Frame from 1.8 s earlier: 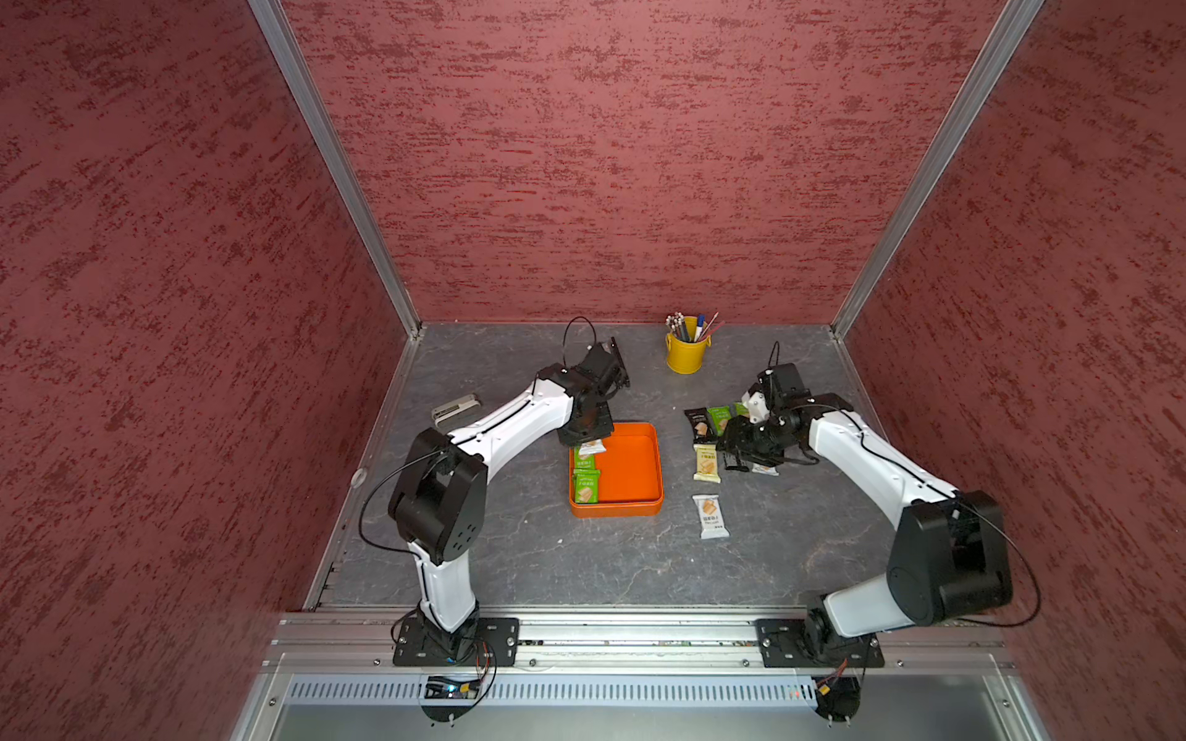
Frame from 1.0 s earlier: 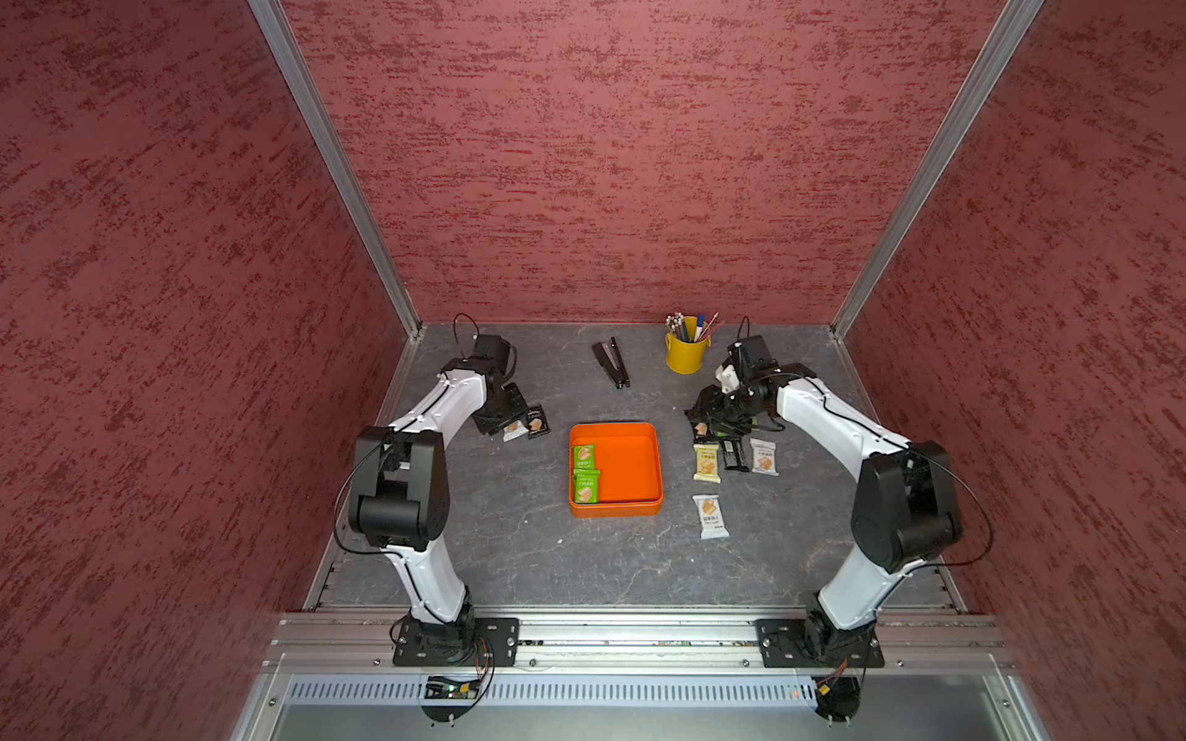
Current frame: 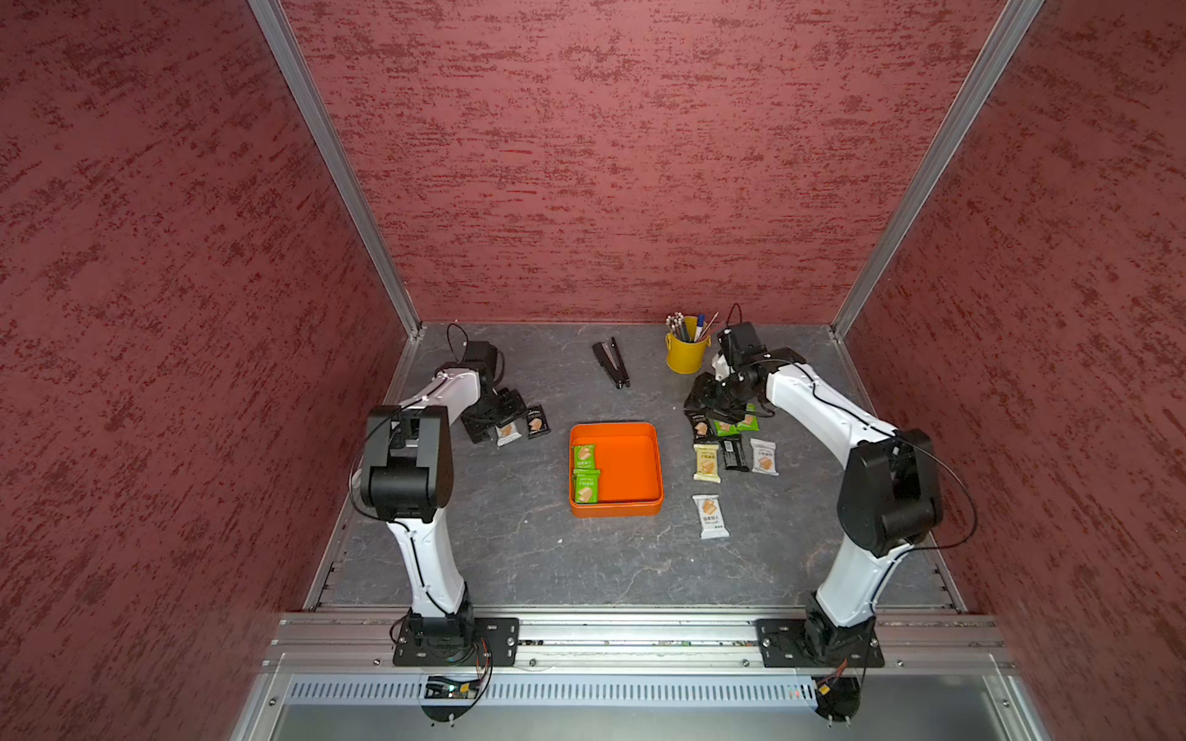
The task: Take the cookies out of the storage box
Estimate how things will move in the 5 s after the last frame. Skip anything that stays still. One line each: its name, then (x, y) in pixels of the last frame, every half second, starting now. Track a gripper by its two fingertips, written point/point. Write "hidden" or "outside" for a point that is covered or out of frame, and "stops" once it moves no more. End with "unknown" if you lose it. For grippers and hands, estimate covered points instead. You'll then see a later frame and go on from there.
green cookie packet: (584, 458) (584, 458) (584, 458) (585, 458) (591, 458) (597, 459) (598, 460) (596, 461) (598, 460) (605, 458) (610, 455)
robot's left gripper: (491, 436)/(523, 417) (545, 435)/(581, 423) (586, 453)/(624, 448) (584, 461)/(623, 458) (584, 464)/(623, 460) (601, 453)/(640, 447) (589, 462)/(618, 456) (579, 463)/(609, 455) (586, 458)/(606, 452) (591, 458)/(608, 452) (603, 450)/(621, 445)
robot's right gripper: (686, 405)/(707, 415) (690, 423)/(712, 431) (694, 435)/(716, 442) (698, 436)/(720, 443) (704, 435)/(727, 442) (706, 434)/(729, 442) (706, 438)/(729, 445) stops

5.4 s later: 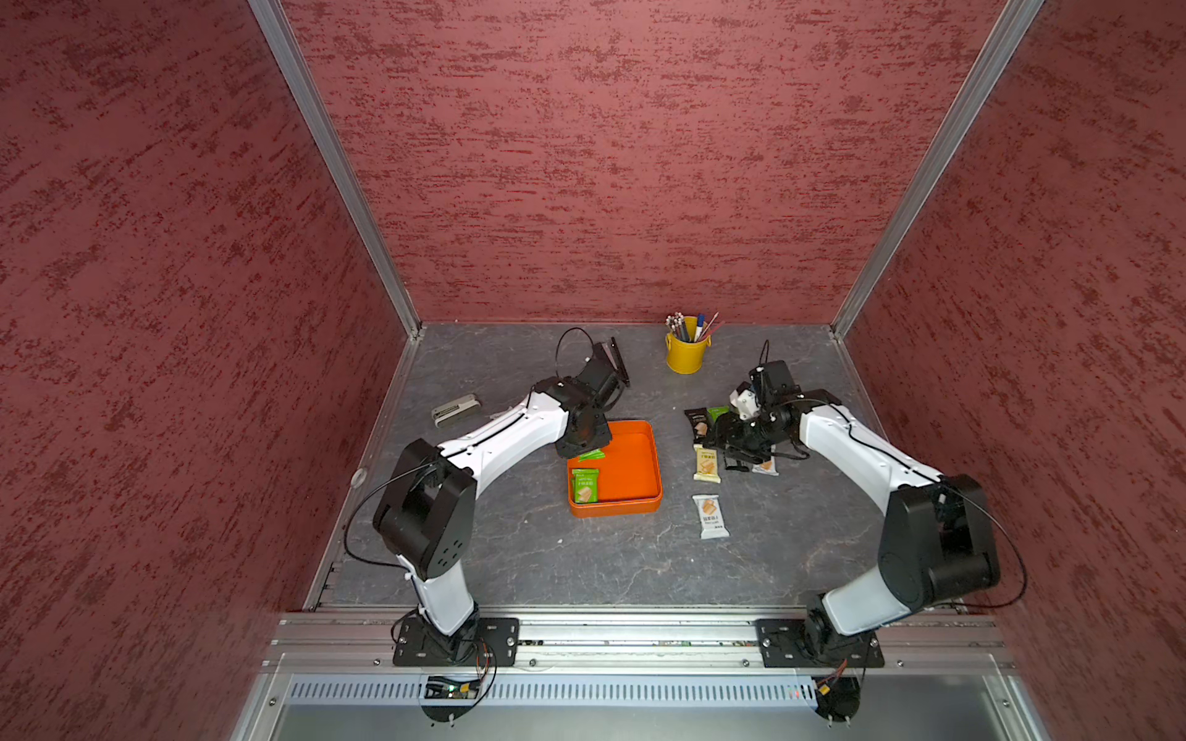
green cookie packet: (591, 452) (539, 458) (545, 459) (547, 458) (547, 456) (547, 456) hidden hidden hidden (547, 456) (547, 456)
robot's left gripper: (579, 447)/(597, 441) (527, 456)/(545, 448) (535, 460)/(553, 453) (532, 463)/(561, 452) (547, 452)/(579, 440) (585, 468)/(621, 459) (581, 491)/(619, 485) (581, 487)/(619, 481) stops

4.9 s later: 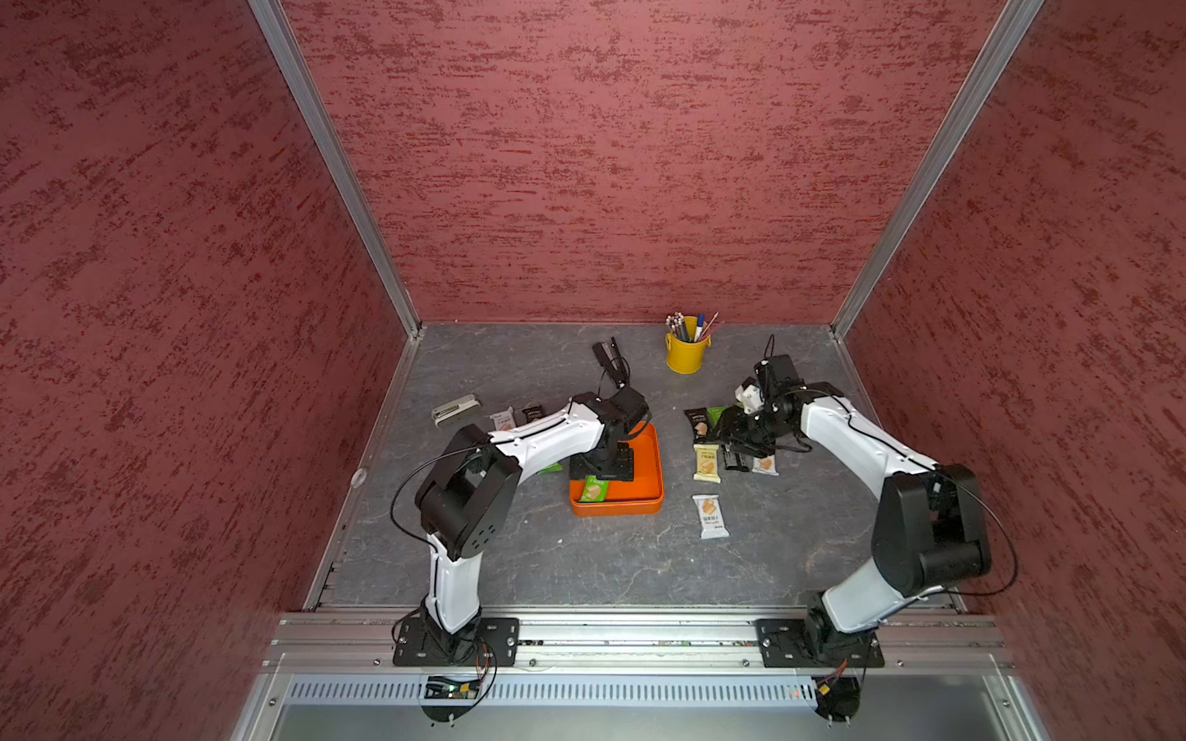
green cookie packet: (595, 487) (597, 487) (596, 487) (597, 486) (600, 478) (602, 462) (577, 452) (532, 473) (518, 484) stops
robot's left gripper: (585, 477)/(621, 478) (588, 485)/(619, 487) (589, 486)/(610, 487) (589, 486)/(609, 487) (592, 467)/(611, 466) (594, 454)/(613, 452) (573, 434)/(592, 429) (511, 477)/(529, 470) (506, 480)/(524, 473) (500, 481)/(530, 471) (535, 456)/(570, 444)
robot's right gripper: (710, 439)/(731, 448) (710, 439)/(732, 448) (710, 439)/(732, 448) (710, 439)/(732, 448) (710, 440)/(732, 449) (710, 440)/(732, 449) (706, 438)/(727, 448) (698, 421)/(718, 433) (699, 416)/(719, 428) (701, 417)/(721, 428) (706, 435)/(727, 446)

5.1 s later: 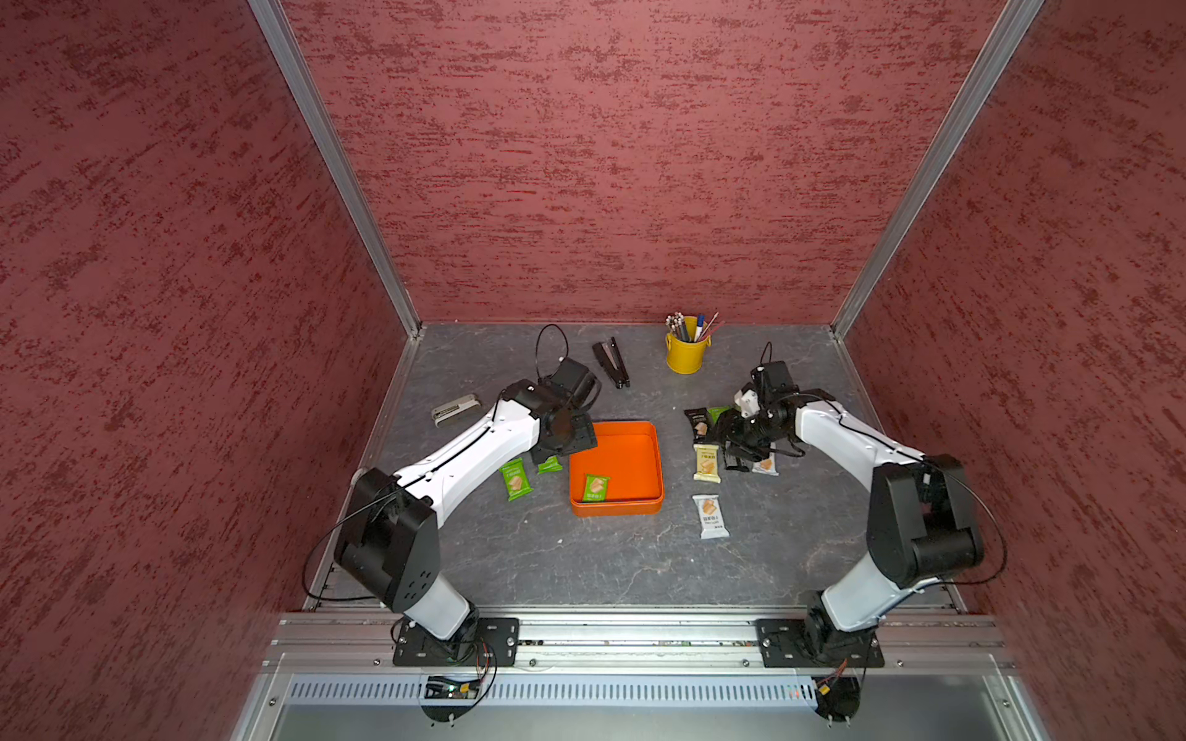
green cookie packet: (595, 489) (595, 489) (595, 489) (598, 489) (601, 489) (604, 489) (607, 476) (605, 450) (558, 438) (504, 458) (474, 468)
robot's left gripper: (550, 452)/(585, 441) (585, 471)/(624, 467) (585, 482)/(624, 481) (582, 490)/(620, 490) (590, 490)/(618, 490) (596, 488)/(616, 488) (598, 472)/(617, 471) (597, 441)/(615, 438) (549, 429)/(568, 423) (493, 459)/(512, 451) (458, 465)/(476, 454)
robot's right gripper: (707, 440)/(727, 451) (710, 453)/(731, 464) (712, 451)/(734, 462) (714, 455)/(737, 465) (716, 457)/(738, 468) (717, 454)/(739, 464) (718, 453)/(740, 464) (718, 453)/(740, 464) (709, 433)/(730, 445) (686, 408)/(703, 422) (679, 396)/(695, 410)

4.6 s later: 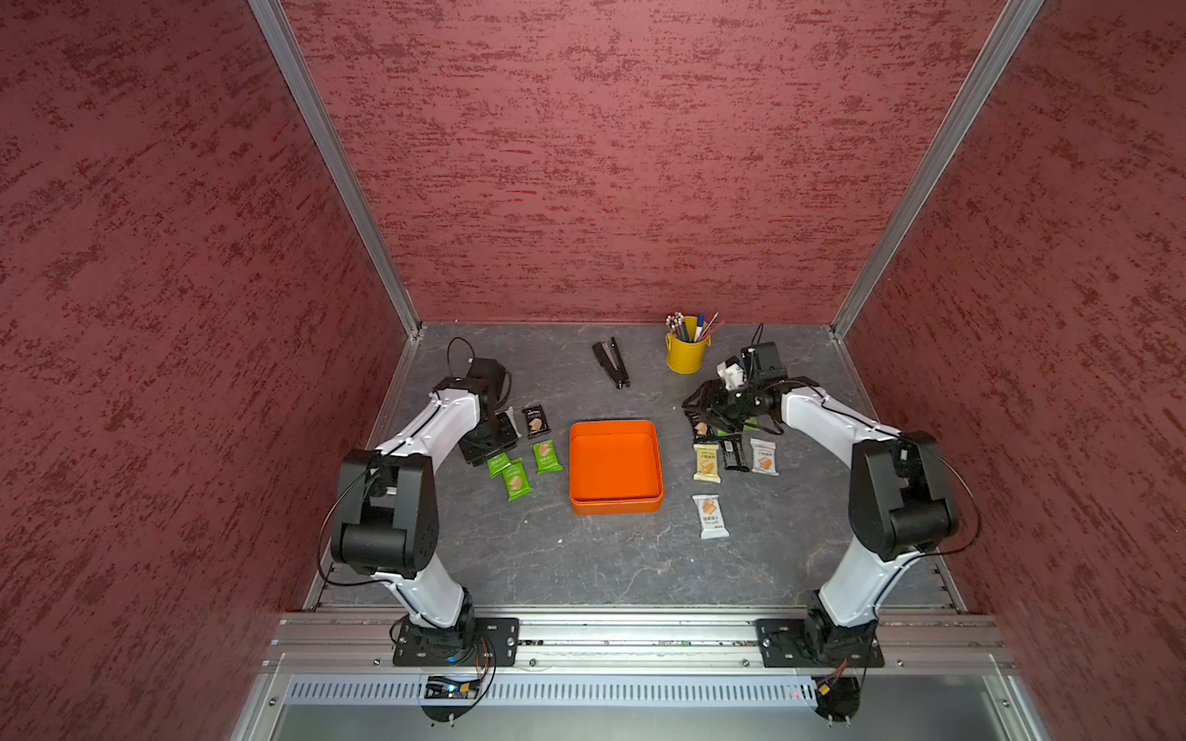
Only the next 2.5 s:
green cookie packet: (497, 461) (471, 469) stops
robot's left gripper: (486, 460)/(505, 451) (458, 467)/(477, 456) (462, 472)/(481, 461) (456, 473)/(487, 454) (441, 438)/(484, 423) (460, 421)/(503, 416)
robot's right gripper: (683, 405)/(699, 418) (679, 397)/(695, 410) (683, 400)/(700, 413) (723, 394)/(746, 402) (761, 415)/(789, 417) (756, 417)/(801, 420)

